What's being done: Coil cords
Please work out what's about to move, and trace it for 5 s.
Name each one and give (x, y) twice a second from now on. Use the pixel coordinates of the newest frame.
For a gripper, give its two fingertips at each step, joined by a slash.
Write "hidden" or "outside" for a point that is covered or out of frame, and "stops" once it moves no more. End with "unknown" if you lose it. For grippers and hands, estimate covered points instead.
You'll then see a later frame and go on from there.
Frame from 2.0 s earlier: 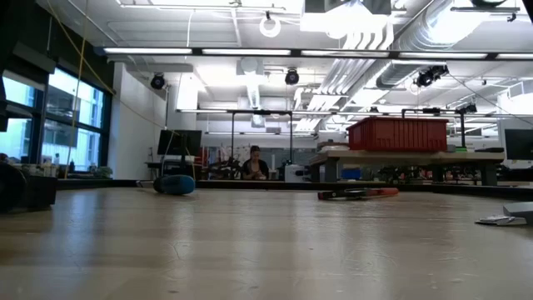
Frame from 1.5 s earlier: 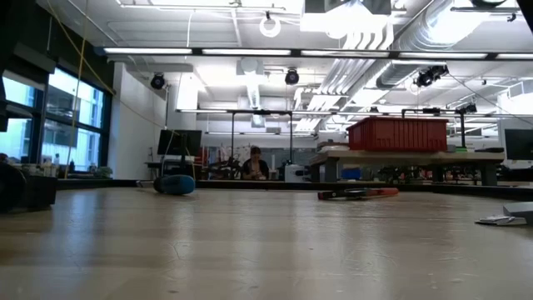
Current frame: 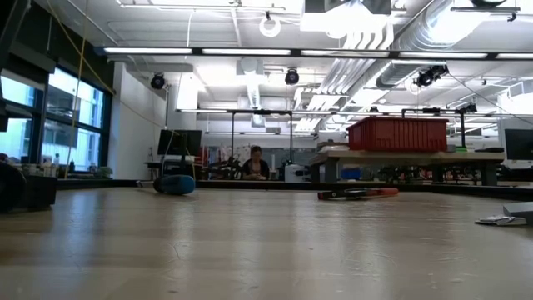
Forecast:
spool of black cord: hidden hidden hidden (226, 2) (227, 12) (228, 18) (230, 17) (244, 46) (267, 93) (266, 167) (254, 179)
left gripper: outside outside outside outside outside (213, 16)/(214, 32) (211, 12)/(214, 31) (177, 52)/(181, 64) (124, 120)/(128, 118) (87, 160)/(96, 157) (74, 165)/(82, 163)
right gripper: outside outside outside outside outside outside (242, 3)/(245, 10) (259, 33)/(261, 40) (287, 80)/(289, 88) (284, 155)/(286, 161) (271, 160)/(283, 176)

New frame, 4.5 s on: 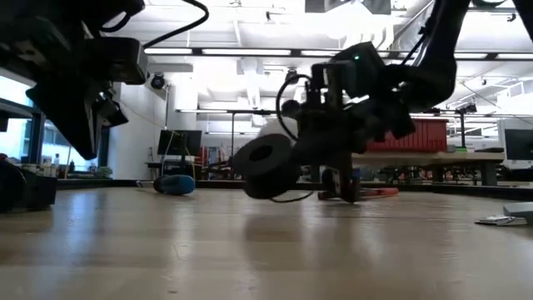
spool of black cord: (266, 167) (254, 179) (257, 187) (259, 196) stops
left gripper: (87, 160)/(96, 157) (74, 165)/(82, 163) (73, 165)/(81, 163) (72, 165)/(79, 163) (85, 165)/(92, 163) (99, 166)/(106, 163) (93, 167)/(101, 163) (93, 167)/(101, 163) (93, 167)/(101, 163) (93, 167)/(101, 163) (103, 139)/(109, 137)
right gripper: (284, 155)/(286, 161) (271, 160)/(283, 176) (297, 137)/(306, 150) (324, 114)/(329, 124) outside outside outside (402, 87)/(404, 91) (407, 92)/(408, 97) (414, 73)/(415, 78) (415, 69)/(416, 74)

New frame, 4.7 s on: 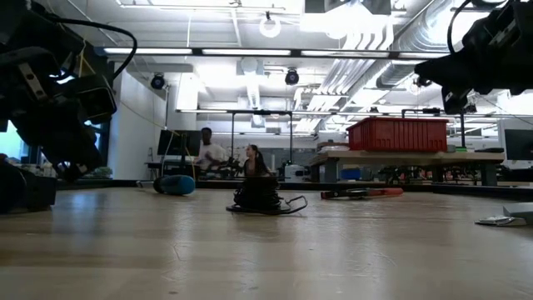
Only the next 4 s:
left gripper: (93, 167)/(101, 163) (110, 119)/(114, 119) (126, 71)/(127, 76) (130, 63)/(131, 68) stops

